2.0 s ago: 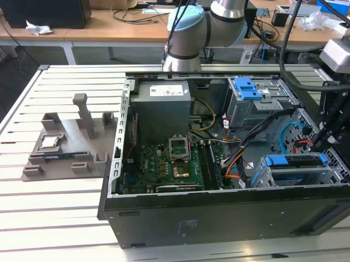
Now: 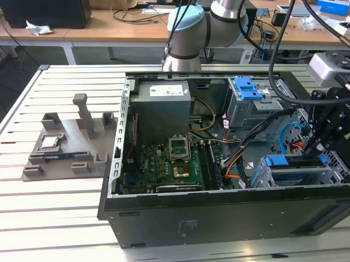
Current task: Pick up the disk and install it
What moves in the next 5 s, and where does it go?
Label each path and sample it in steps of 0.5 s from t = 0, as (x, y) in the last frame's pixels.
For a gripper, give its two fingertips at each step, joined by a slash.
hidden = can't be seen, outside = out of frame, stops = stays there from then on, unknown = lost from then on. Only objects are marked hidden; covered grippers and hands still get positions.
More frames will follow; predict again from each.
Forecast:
black robot gripper: (302, 154)/(305, 157) (302, 153)/(306, 156) (302, 153)/(306, 156) (303, 155)/(306, 157) (303, 155)/(306, 158) (303, 155)/(306, 158) (302, 154)/(306, 157) (302, 154)/(305, 157) (301, 153)/(305, 157) (301, 149)/(307, 156) (305, 145)/(311, 153)

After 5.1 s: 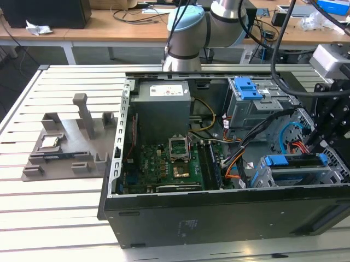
black robot gripper: (306, 144)/(312, 152) (308, 140)/(314, 148) (310, 137)/(315, 143) (312, 134)/(317, 139) (312, 131)/(319, 140) (311, 128)/(320, 142) (307, 125)/(318, 139) (308, 121)/(319, 136) (304, 121)/(314, 135) (298, 125)/(306, 137) (300, 130)/(304, 136)

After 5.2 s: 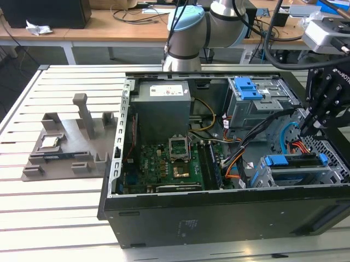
blue SATA cable: (293, 136) (293, 136) (293, 138) (293, 140) (291, 141) (290, 143) stops
black robot gripper: (300, 132)/(303, 135) (300, 132)/(303, 136) (301, 136)/(304, 140) (303, 142)/(306, 146) (300, 146)/(303, 149) (298, 149)/(300, 153) (295, 152)/(298, 156) stops

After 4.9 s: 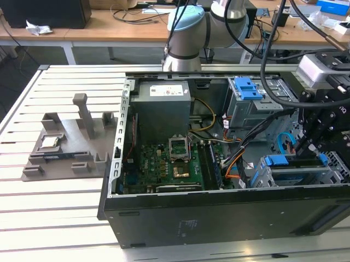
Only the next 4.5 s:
black robot gripper: (295, 152)/(298, 156) (294, 153)/(297, 157) (294, 154)/(296, 158) (294, 155)/(296, 159) (295, 153)/(298, 158) (297, 149)/(301, 155) (300, 143)/(305, 149) (305, 136)/(310, 142) (307, 132)/(314, 140) (308, 129)/(316, 139)

